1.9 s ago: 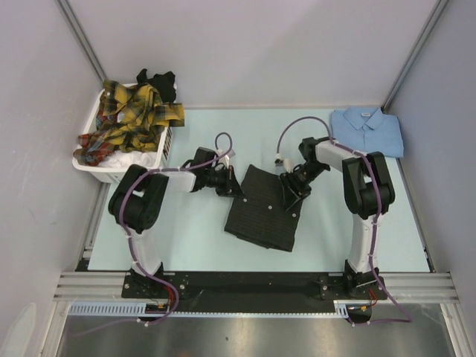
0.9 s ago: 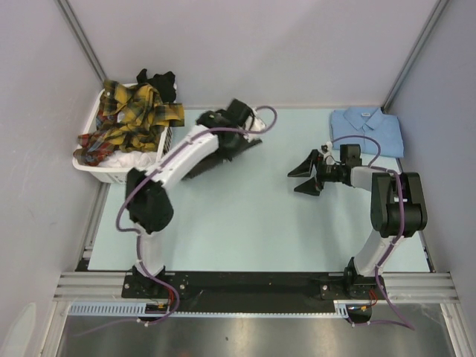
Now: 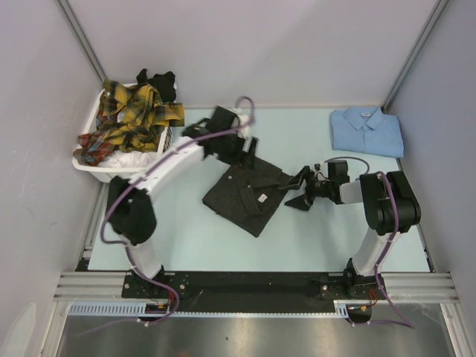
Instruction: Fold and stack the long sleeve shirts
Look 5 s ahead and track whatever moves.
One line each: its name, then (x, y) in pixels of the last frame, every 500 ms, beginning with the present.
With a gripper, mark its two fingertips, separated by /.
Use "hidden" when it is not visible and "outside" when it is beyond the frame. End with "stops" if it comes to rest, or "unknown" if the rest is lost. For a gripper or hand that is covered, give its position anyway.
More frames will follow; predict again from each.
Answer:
dark pinstriped shirt: (249, 195) (247, 189) (244, 183) (252, 195) (252, 207) (240, 215) (234, 218) (234, 218) (242, 203) (247, 194) (250, 194)
robot's left gripper: (238, 164)/(255, 170) (208, 176)/(223, 178) (208, 160)/(219, 160) (220, 192)/(221, 192) (230, 231)/(238, 229) (208, 197)/(216, 195) (202, 193)/(212, 192) (200, 187)/(210, 187) (196, 187)/(206, 188) (201, 193)/(210, 193) (244, 165)/(249, 173)
robot's right gripper: (279, 188)/(285, 202) (276, 182)/(276, 182) (272, 174)/(272, 174) (271, 186)/(271, 186) (262, 191)/(262, 191) (246, 196)/(246, 196) (260, 165)/(268, 159) (274, 209)/(284, 218) (271, 203)/(271, 203) (276, 179)/(280, 179) (290, 191)/(293, 193)

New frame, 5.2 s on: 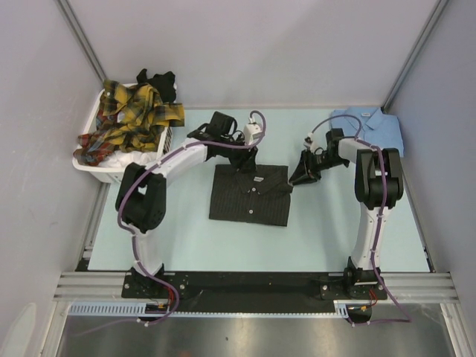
dark pinstriped shirt: (251, 194) (251, 194) (251, 194) (250, 191) (248, 188) (248, 187) (248, 187) (247, 186) (247, 185) (261, 174) (302, 139)
robot's left gripper: (253, 164)/(257, 171) (225, 173)/(230, 179) (225, 181)/(226, 182) (219, 181)/(219, 181) (215, 179)/(215, 179) (244, 166)/(248, 175) (279, 209)/(279, 220) (279, 207)/(279, 207) (279, 199)/(279, 199) (273, 185)/(278, 197) (247, 182)/(256, 202)
robot's right gripper: (289, 182)/(292, 184) (288, 178)/(292, 179) (285, 185)/(288, 185) (280, 170)/(280, 170) (279, 170)/(279, 170) (301, 169)/(305, 173) (300, 191)/(306, 202) (285, 189)/(292, 204) (272, 179)/(277, 191) (275, 174)/(275, 174) (316, 125)/(316, 125)

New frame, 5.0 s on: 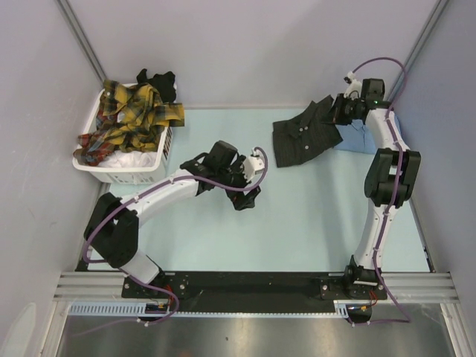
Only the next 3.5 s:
dark pinstriped shirt: (306, 135) (323, 130) (337, 116) (346, 112) (354, 109) (357, 116) (362, 123) (364, 128)
robot's left gripper: (245, 184)/(254, 205) (239, 189)/(249, 209) (237, 191)/(246, 211) (235, 192)/(245, 213) (235, 192)/(244, 212) (233, 196)/(242, 216) (231, 200)/(239, 220) (216, 179)/(230, 196)
robot's right gripper: (321, 121)/(321, 121) (338, 115)/(338, 115) (349, 101)/(349, 101) (354, 98)/(354, 98) (365, 94)/(365, 94) (375, 102)/(375, 102) (376, 121)/(388, 118) (401, 90)/(428, 83)

